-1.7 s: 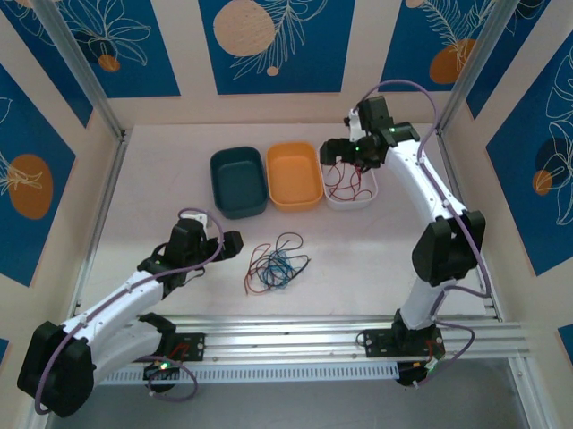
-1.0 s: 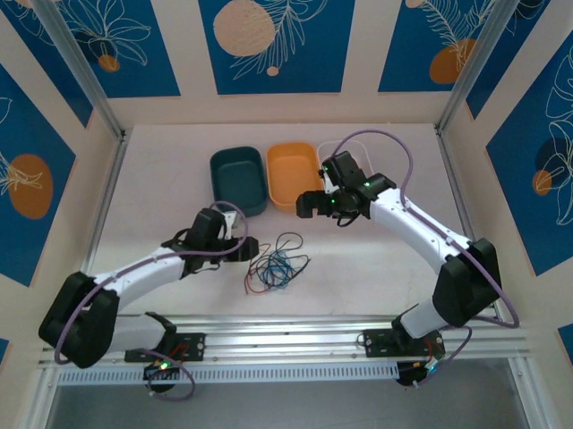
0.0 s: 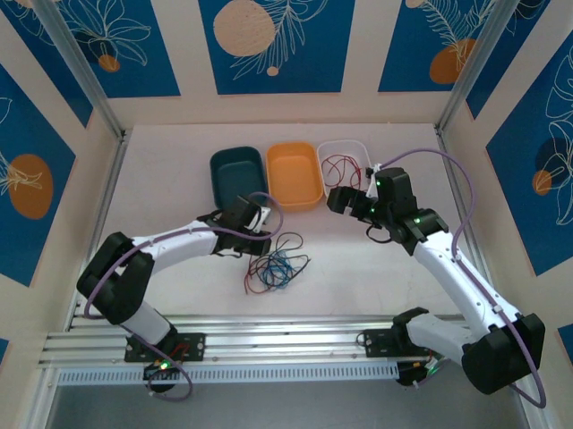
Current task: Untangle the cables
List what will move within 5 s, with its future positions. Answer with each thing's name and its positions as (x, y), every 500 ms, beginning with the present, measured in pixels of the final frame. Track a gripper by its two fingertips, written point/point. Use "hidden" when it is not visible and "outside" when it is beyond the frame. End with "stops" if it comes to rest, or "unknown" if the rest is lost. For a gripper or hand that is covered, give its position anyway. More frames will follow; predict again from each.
red cable: (260, 271) (260, 261) (261, 251) (262, 243) (265, 236) (276, 209) (298, 181) (321, 158) (337, 155) (345, 167) (347, 175)
black cable: (281, 267) (280, 266) (280, 265) (279, 264) (281, 262) (288, 257) stops
black cable: (276, 268) (275, 267) (274, 266) (273, 265) (275, 264) (283, 258) stops
blue cable: (278, 268) (277, 267) (276, 265) (275, 264) (277, 262) (287, 257) stops
robot's left gripper: (268, 248)/(268, 248) (262, 220)/(262, 220) (275, 223)/(275, 223) (285, 224)/(285, 224) (275, 215)/(290, 234) (229, 206)/(258, 224) (209, 215)/(242, 221) (210, 220)/(242, 224) (208, 225)/(240, 229) (209, 229)/(241, 234) (217, 231)/(247, 237)
robot's right gripper: (333, 198)/(362, 206) (321, 203)/(342, 211) (296, 197)/(315, 208) (284, 213)/(291, 218) (286, 212)/(286, 212) (289, 167)/(289, 167) (302, 134)/(302, 134) (327, 109)/(327, 109) (346, 101)/(346, 101) (346, 132)/(347, 132) (348, 152)/(348, 152)

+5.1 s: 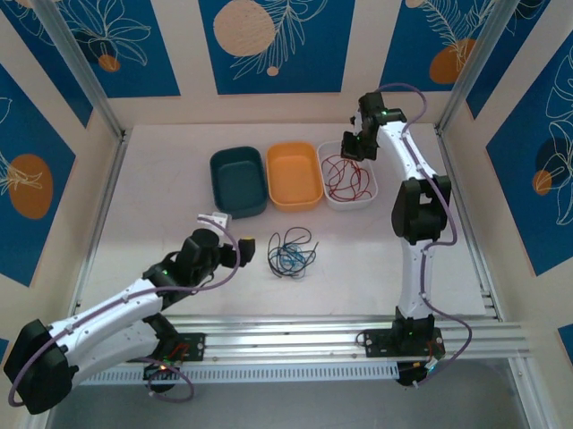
black cable: (294, 246) (294, 246) (294, 246) (294, 246) (294, 246) (294, 246) (294, 245) (299, 237) (306, 216) (307, 197) (304, 190)
black cable: (286, 258) (286, 258) (286, 258) (286, 258) (286, 258) (286, 258) (285, 257) (280, 255) (275, 254) (276, 253) (282, 251)
blue cable: (290, 258) (290, 258) (290, 258) (290, 258) (290, 258) (290, 258) (289, 257) (292, 250) (298, 239) (298, 236) (302, 240)
robot's left gripper: (218, 232)/(249, 239) (224, 230)/(254, 237) (225, 228)/(256, 234) (226, 232)/(255, 231) (246, 238)/(266, 236) (257, 238)/(272, 237) (263, 240)/(270, 239) (258, 237)/(258, 237) (245, 247)/(245, 247) (244, 245)/(249, 245) (239, 226)/(256, 229)
robot's right gripper: (346, 158)/(347, 158) (344, 171)/(356, 173) (348, 153)/(373, 158) (328, 188)/(351, 189) (311, 230)/(327, 231) (305, 234)/(316, 235) (307, 232)/(312, 232) (316, 223)/(317, 223) (324, 199)/(325, 199) (330, 180)/(330, 180) (320, 177)/(320, 177)

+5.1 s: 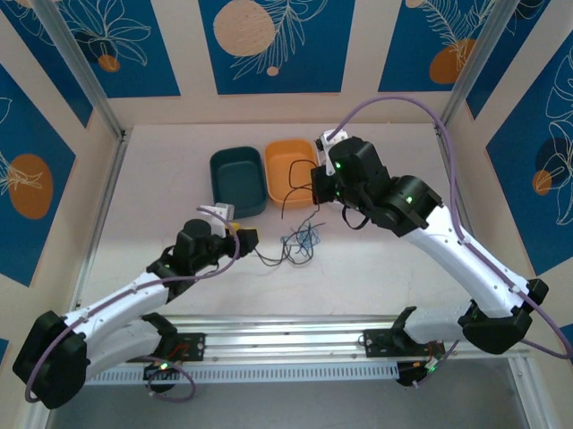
black cable: (303, 189) (282, 161) (271, 154) (283, 150) (294, 147) (315, 139) (353, 135) (390, 131) (301, 133) (299, 141) (301, 153)
black cable: (288, 248) (284, 243) (283, 243) (283, 243) (282, 243) (275, 243) (259, 243) (243, 242) stops
black cable: (283, 251) (281, 248) (280, 248) (280, 248) (280, 248) (273, 249) (261, 250) (249, 251) stops
blue cable: (303, 239) (286, 229) (283, 229) (279, 227) (275, 224) (262, 222) (245, 231) (227, 240) stops
robot's left gripper: (239, 226)/(256, 229) (239, 230)/(259, 233) (247, 212)/(269, 222) (266, 213)/(280, 223) (269, 218)/(269, 218) (233, 223)/(233, 223) (194, 236)/(194, 236) (194, 239)/(194, 239) (200, 239)/(200, 239) stops
robot's right gripper: (317, 171)/(318, 171) (300, 138)/(300, 138) (286, 131)/(286, 131) (286, 131)/(286, 131) (314, 124)/(314, 124) (355, 109)/(355, 109) (394, 92)/(394, 92) (425, 91)/(426, 91) (321, 106)/(322, 106) (315, 106)/(315, 106) (308, 127)/(308, 127)

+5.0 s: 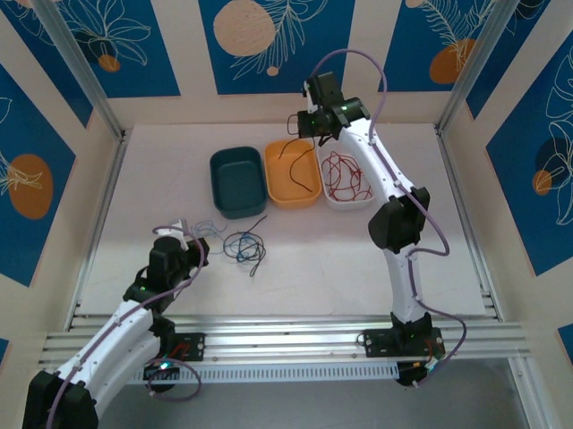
black cable: (301, 153) (288, 173) (287, 167) (286, 162) (286, 162) (285, 163) (285, 164) (287, 167) (290, 171) stops
robot's right gripper: (308, 126)/(308, 126) (296, 159)/(296, 159) (298, 169)/(311, 164) (289, 161)/(303, 156) (280, 165)/(295, 160) (289, 158)/(303, 156) (291, 167)/(302, 165) (299, 176)/(304, 175) (299, 183)/(304, 182) (284, 174)/(294, 171) (263, 236)/(271, 234)

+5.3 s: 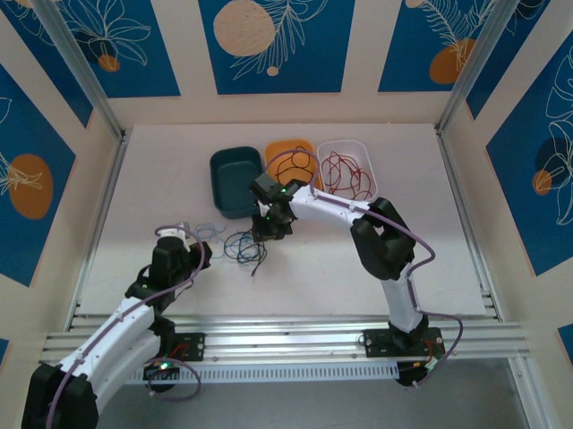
black cable: (244, 244) (246, 246) (246, 245) (270, 227) (286, 206) (294, 179) (294, 162) (295, 146) (292, 164) (287, 174) (288, 174)
black cable: (250, 251) (253, 253) (253, 253) (270, 240) (280, 240) (284, 232) stops
robot's right gripper: (260, 240)/(267, 239) (265, 245)/(270, 244) (265, 243)/(266, 243) (288, 215)/(288, 215) (306, 195)/(306, 195) (318, 172)/(318, 172) (320, 149)/(320, 149) (313, 135)/(313, 135) (304, 155)/(304, 155) (300, 170)/(304, 170) (300, 177)/(315, 175)

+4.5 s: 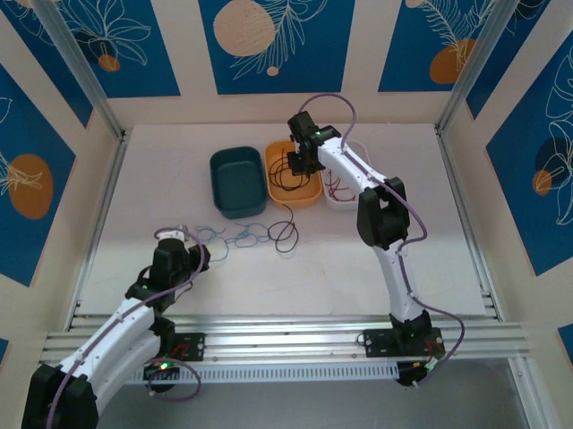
black cable: (284, 232) (284, 232) (284, 232) (284, 233) (284, 233) (292, 243) (297, 232) (301, 215) (292, 215) (284, 215) (288, 197)
blue cable: (235, 239) (236, 239) (238, 240) (238, 240) (238, 240) (243, 242) (250, 243) (258, 244) (256, 245) stops
robot's left gripper: (203, 249)/(205, 249) (200, 253)/(209, 250) (191, 254)/(218, 246) (191, 252)/(219, 245) (191, 252)/(219, 245) (191, 252)/(219, 245) (191, 252)/(219, 245) (207, 241)/(233, 239) (238, 216)/(258, 221) (261, 211)/(272, 213) (248, 224)/(253, 224)
robot's right gripper: (300, 170)/(303, 170) (300, 177)/(315, 175) (295, 226)/(311, 224) (288, 240)/(303, 241) (290, 244)/(301, 245) (305, 250)/(305, 250) (322, 235)/(322, 235) (322, 217)/(323, 217) (306, 212)/(306, 212) (294, 212)/(294, 212) (314, 192)/(314, 192)

